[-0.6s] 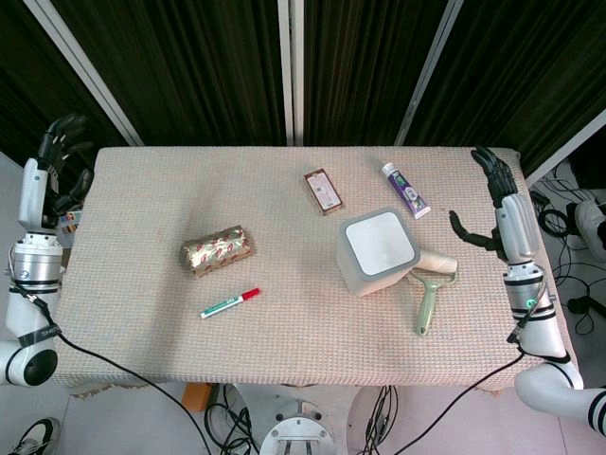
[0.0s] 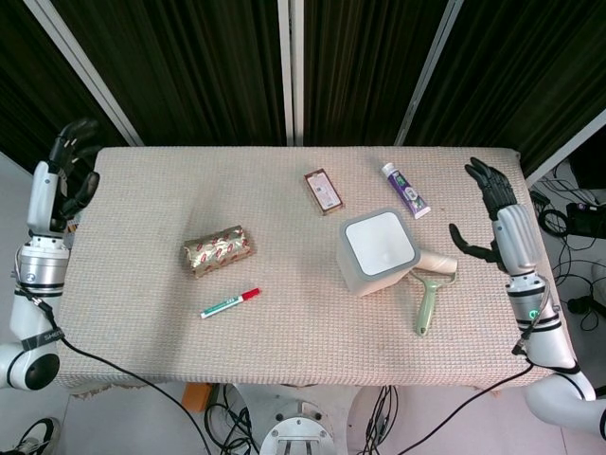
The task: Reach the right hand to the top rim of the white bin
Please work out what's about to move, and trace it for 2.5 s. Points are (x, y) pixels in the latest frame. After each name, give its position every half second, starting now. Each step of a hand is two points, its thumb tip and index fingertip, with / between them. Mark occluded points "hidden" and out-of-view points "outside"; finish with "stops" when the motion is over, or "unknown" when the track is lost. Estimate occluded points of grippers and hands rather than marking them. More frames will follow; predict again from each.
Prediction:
white bin lid: (380, 243) (380, 243) (380, 243) (381, 243) (373, 214) (373, 213)
left robot hand: (95, 173)/(99, 148) (98, 179)/(102, 156) (129, 217)/(111, 164) (130, 222)/(114, 170) (114, 237)/(95, 185) (91, 318)/(73, 267)
right robot hand: (452, 225)/(466, 166) (438, 257)/(412, 220) (430, 282)/(400, 251) (428, 282)/(401, 255) (472, 274)/(465, 228) (528, 318)/(537, 270)

